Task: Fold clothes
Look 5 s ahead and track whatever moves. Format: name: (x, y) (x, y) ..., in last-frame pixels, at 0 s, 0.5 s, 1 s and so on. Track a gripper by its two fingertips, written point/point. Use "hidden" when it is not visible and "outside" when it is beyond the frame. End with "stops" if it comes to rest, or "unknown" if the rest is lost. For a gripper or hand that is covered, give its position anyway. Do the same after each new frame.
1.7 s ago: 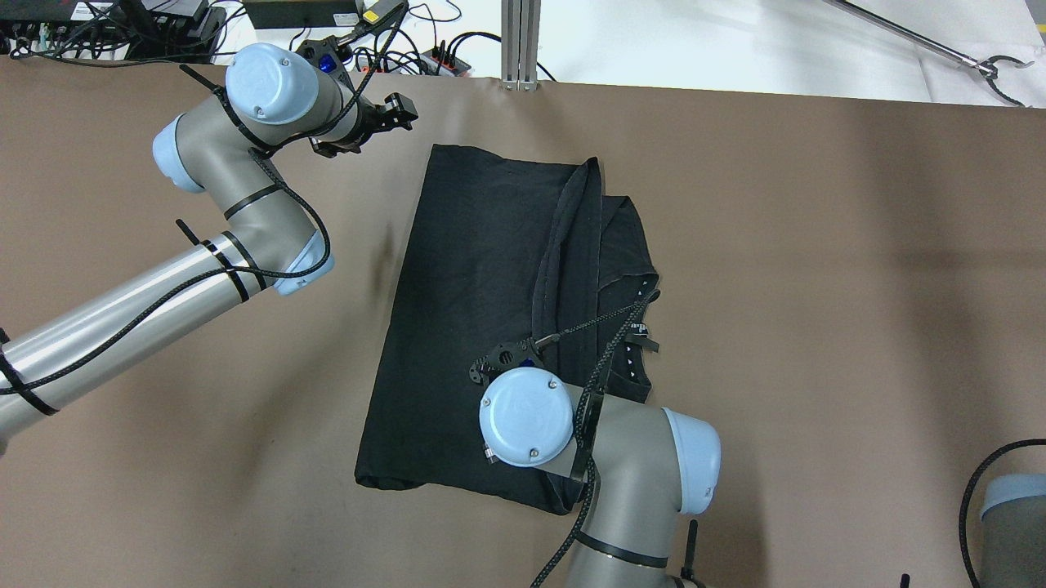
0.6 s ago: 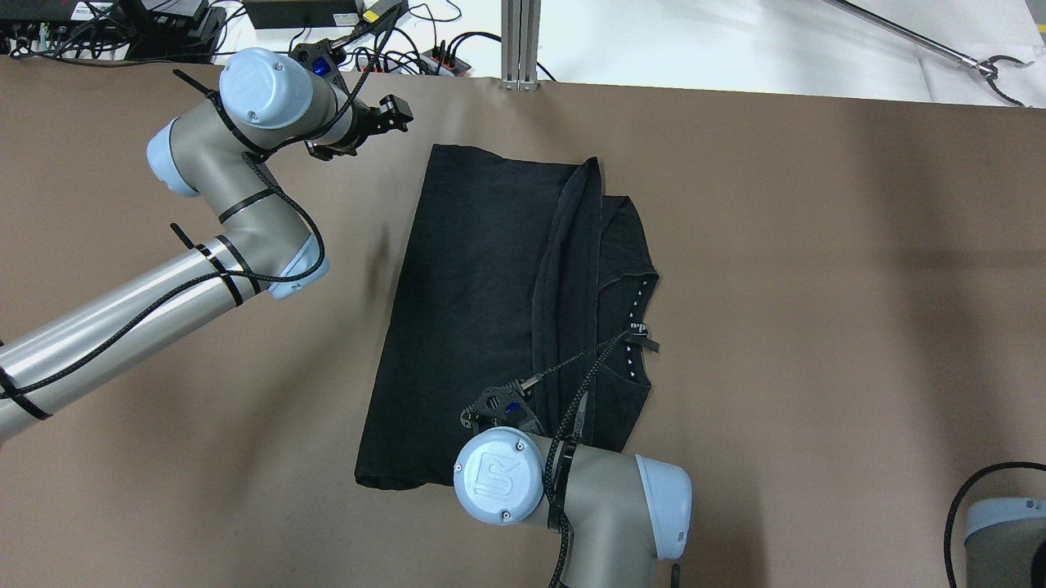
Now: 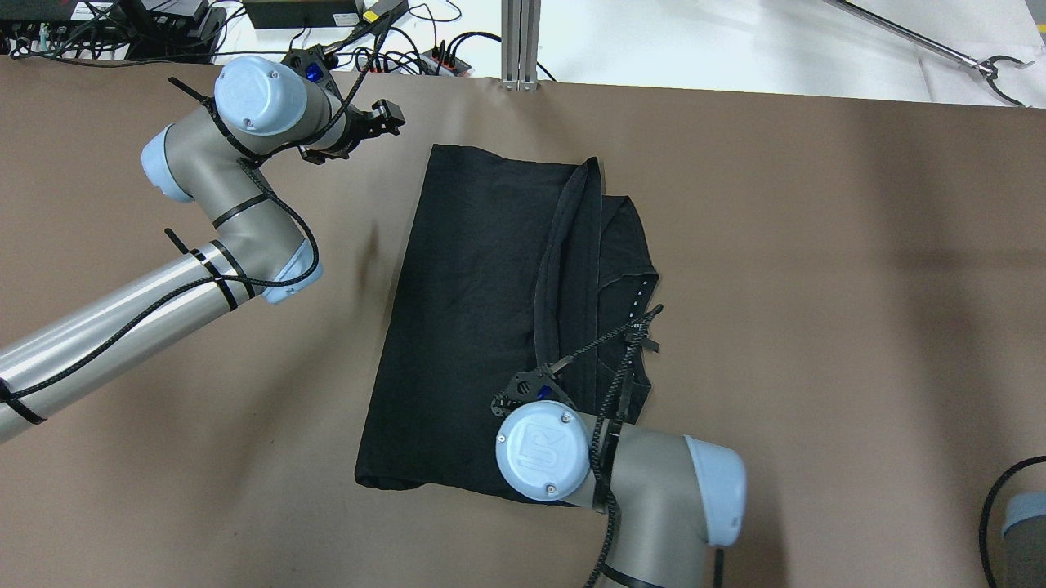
black T-shirt: (505, 328) (515, 340) (524, 353) (534, 365) stops
robot's right gripper: (575, 454)/(575, 454) (629, 502)/(629, 502) (637, 506)/(644, 503) (599, 472)/(659, 463) (583, 383)/(641, 373) (586, 343)/(640, 333) (638, 315)/(692, 303) (596, 359)/(654, 378) (606, 471)/(649, 508) (616, 507)/(650, 536) (619, 509)/(646, 531)

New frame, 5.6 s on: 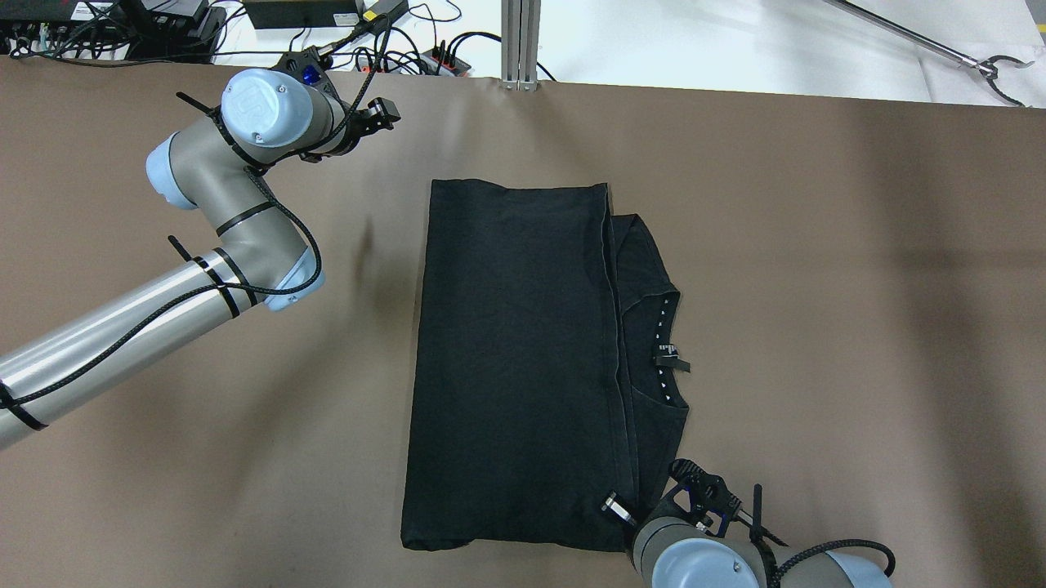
robot's left gripper: (345, 148)/(390, 125) (345, 148)/(391, 125) (346, 148)/(391, 124) (346, 148)/(391, 124) (359, 159)/(404, 133) (373, 296)/(418, 263) (372, 459)/(417, 427) (375, 545)/(410, 523) (388, 556)/(415, 539) (405, 552)/(417, 545) (416, 546)/(417, 546)
robot's right gripper: (624, 509)/(645, 527) (626, 512)/(645, 528) (630, 515)/(643, 526) (633, 518)/(633, 519) (632, 519)/(632, 519) (638, 523)/(638, 523) stops

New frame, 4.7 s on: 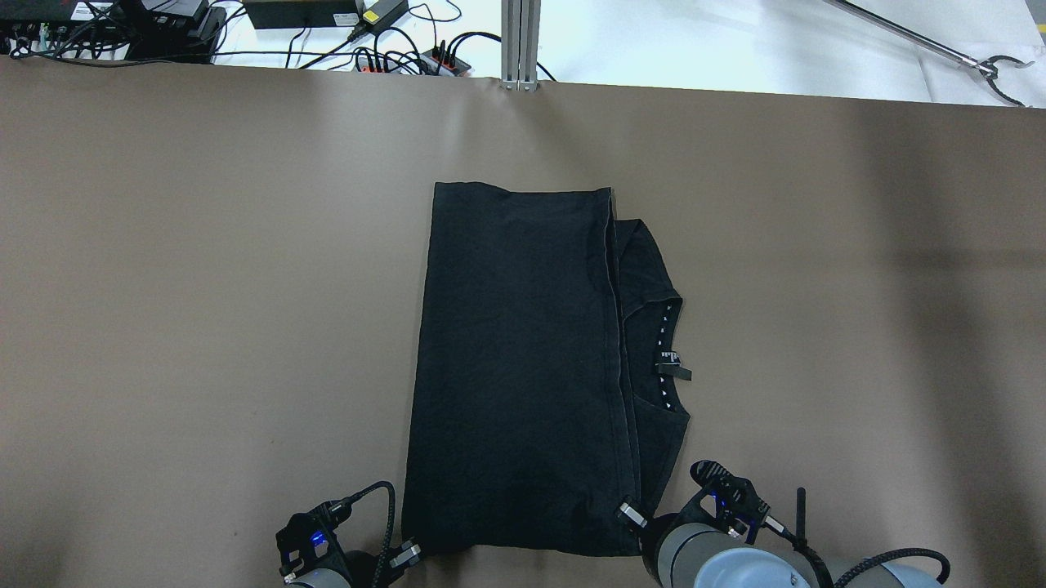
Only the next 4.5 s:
black T-shirt: (536, 371) (536, 374) (538, 365) (542, 326) (542, 296) (541, 281) stops
robot's left gripper: (416, 548)/(416, 548) (410, 543)/(411, 543) (396, 519)/(396, 518) (422, 354)/(423, 354) (437, 219)/(438, 219) (436, 165)/(446, 155) (405, 147)/(444, 115) (308, 128)/(359, 119) (86, 76)/(149, 95) outside
robot's right gripper: (642, 524)/(642, 524) (641, 521)/(642, 522) (653, 489)/(653, 489) (637, 360)/(637, 361) (625, 252)/(625, 252) (628, 176)/(639, 184) (632, 143)/(677, 170) (692, 152)/(746, 154) (855, 132)/(911, 109) (992, 159)/outside

